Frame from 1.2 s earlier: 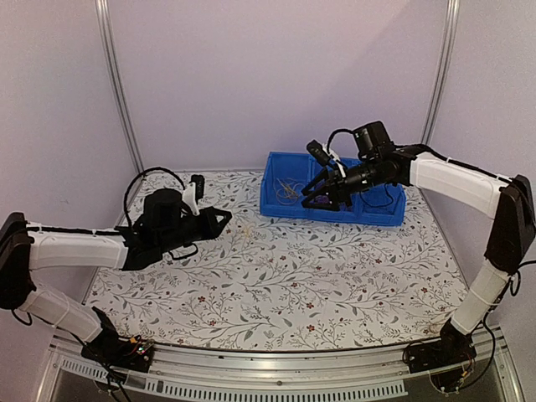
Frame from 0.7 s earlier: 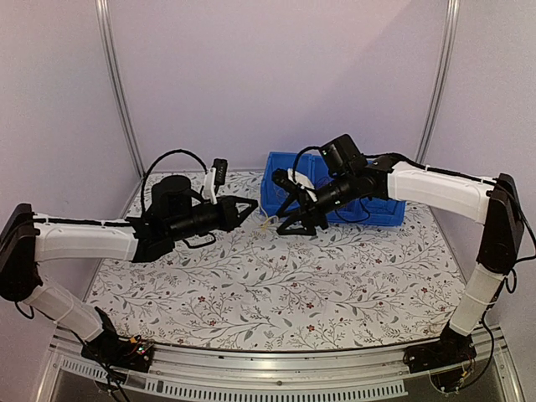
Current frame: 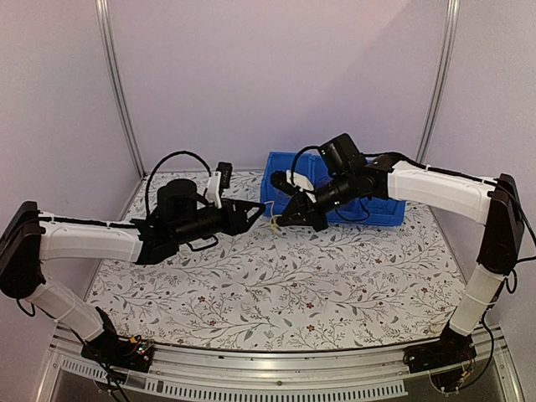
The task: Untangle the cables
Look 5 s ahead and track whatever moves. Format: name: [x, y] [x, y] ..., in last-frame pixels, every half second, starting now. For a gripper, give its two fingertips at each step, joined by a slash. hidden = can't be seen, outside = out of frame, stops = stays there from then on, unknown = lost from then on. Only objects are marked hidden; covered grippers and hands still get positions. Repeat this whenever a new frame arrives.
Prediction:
yellow cable: [274, 220] [262, 176] [263, 174] [266, 173] [269, 171] [269, 171] [271, 166] [277, 151] [276, 167] [279, 188] [288, 190]
robot's left gripper: [253, 207]/[265, 209] [255, 236]/[270, 243] [282, 249]/[283, 249] [279, 252]/[284, 256] [271, 246]/[282, 251] [281, 232]/[292, 238] [272, 248]/[272, 248] [262, 240]/[262, 240] [279, 156]/[279, 156] [286, 170]/[286, 170] [299, 164]/[303, 163]
robot's right gripper: [279, 223]/[279, 223] [271, 175]/[271, 174] [270, 160]/[270, 160] [281, 148]/[281, 148] [282, 147]/[282, 146] [281, 148]/[281, 148] [297, 117]/[297, 117] [314, 99]/[315, 99] [296, 151]/[298, 149] [308, 166]/[318, 158] [343, 163]/[353, 152]

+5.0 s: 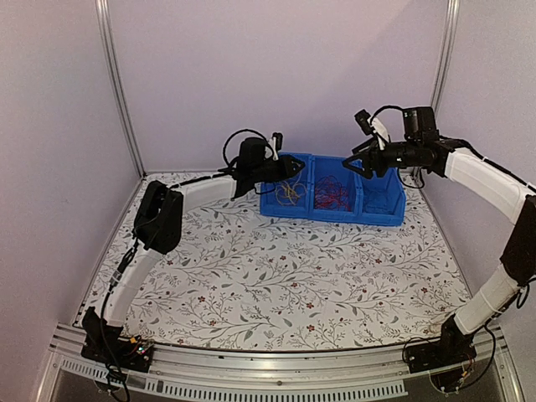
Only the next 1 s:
robot's left gripper: [298, 166]/[303, 164] [283, 175]/[293, 169] [256, 146]/[269, 145]
robot's right gripper: [345, 163]/[355, 152] [355, 170]/[366, 157] [395, 163]/[416, 151]

